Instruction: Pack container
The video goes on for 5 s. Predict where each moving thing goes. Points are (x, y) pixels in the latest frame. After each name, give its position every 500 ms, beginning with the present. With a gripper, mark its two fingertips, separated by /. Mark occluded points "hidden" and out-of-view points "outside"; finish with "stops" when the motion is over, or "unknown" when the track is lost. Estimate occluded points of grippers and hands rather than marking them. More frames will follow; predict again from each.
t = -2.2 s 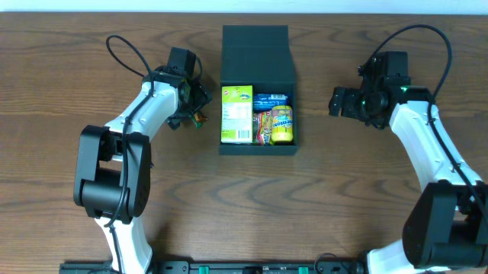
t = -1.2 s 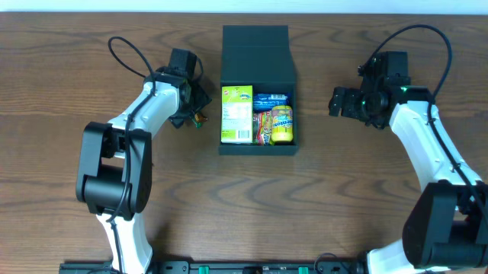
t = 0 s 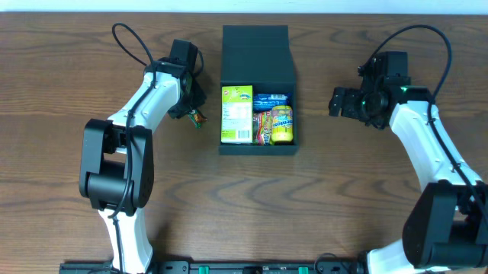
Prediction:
red and green KitKat bar: (188, 106) (188, 106) (188, 106) (188, 106) (185, 89) (235, 81) (262, 113) (264, 122) stops
robot's left gripper: (185, 107)/(196, 101) (185, 111)/(196, 104) (188, 111)/(198, 104) (191, 113)/(198, 108) (185, 101)/(191, 97) (227, 79)/(234, 78) (273, 110)/(280, 111) (267, 111)/(276, 112) (241, 94)/(256, 95) (134, 91)/(155, 88) (127, 138)/(153, 133)
robot's right gripper: (331, 105)/(366, 112) (331, 105)/(366, 112) (331, 105)/(366, 112) (331, 105)/(366, 112) (337, 106)/(372, 114) (358, 107)/(393, 119) stops

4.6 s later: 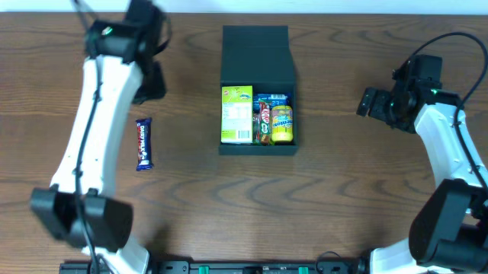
blue Dairy Milk bar: (143, 144) (143, 144) (143, 144) (143, 144) (143, 144) (148, 127) (153, 110) (157, 93) (245, 92) (259, 113) (258, 116)
robot's left gripper: (125, 99)/(146, 96) (130, 140)/(156, 135) (133, 145)/(156, 141) (136, 150)/(156, 147) (138, 150)/(155, 147) (141, 149)/(152, 147) (143, 150)/(150, 148) (154, 97)/(161, 95) (259, 99)/(265, 99) (259, 113)/(274, 114) (250, 57)/(251, 57)
robot's right gripper: (361, 106)/(396, 118) (361, 106)/(394, 119) (361, 106)/(394, 119) (361, 106)/(394, 119) (361, 106)/(394, 119) (361, 106)/(395, 118) (361, 105)/(395, 118) (367, 104)/(401, 118) (376, 105)/(409, 121) (376, 106)/(409, 121) (368, 98)/(385, 106)

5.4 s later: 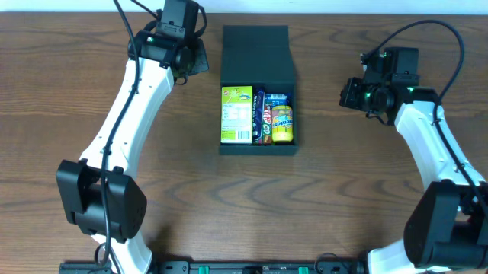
dark green box with hinged lid: (258, 91) (258, 91) (258, 87) (259, 83) (257, 99) (253, 115) stops
robot's left gripper: (189, 61)/(190, 60) (211, 81)/(212, 81) (224, 69)/(224, 69) (227, 63)/(227, 63) (237, 37)/(238, 37) (232, 44)/(233, 44) (204, 93)/(205, 93) (219, 118)/(219, 118) (193, 101)/(194, 101) (159, 148)/(160, 148) (139, 201)/(178, 197)
robot's right gripper: (343, 93)/(343, 93) (307, 95)/(307, 95) (291, 82)/(291, 82) (288, 69)/(288, 69) (296, 50)/(296, 50) (302, 62)/(302, 62) (309, 99)/(309, 99) (297, 97)/(297, 97) (317, 100)/(317, 100) (340, 143)/(340, 143) (322, 188)/(358, 184)

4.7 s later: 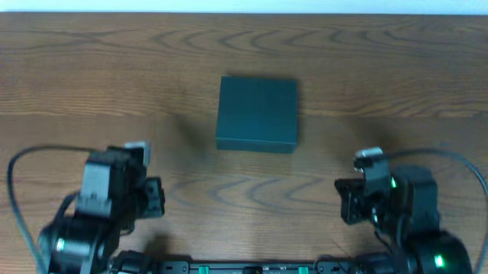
robot's left gripper: (158, 186)/(160, 186) (139, 201)/(178, 198) (133, 202)/(173, 200) (107, 188)/(150, 185) (121, 181)/(161, 182) (126, 179)/(165, 181) stops
robot's right gripper: (336, 183)/(339, 183) (322, 188)/(358, 184) (322, 188)/(358, 185) (322, 188)/(358, 185) (322, 188)/(358, 185) (322, 188)/(358, 185) (322, 188)/(358, 185) (337, 181)/(379, 176) (327, 189)/(365, 184) stops

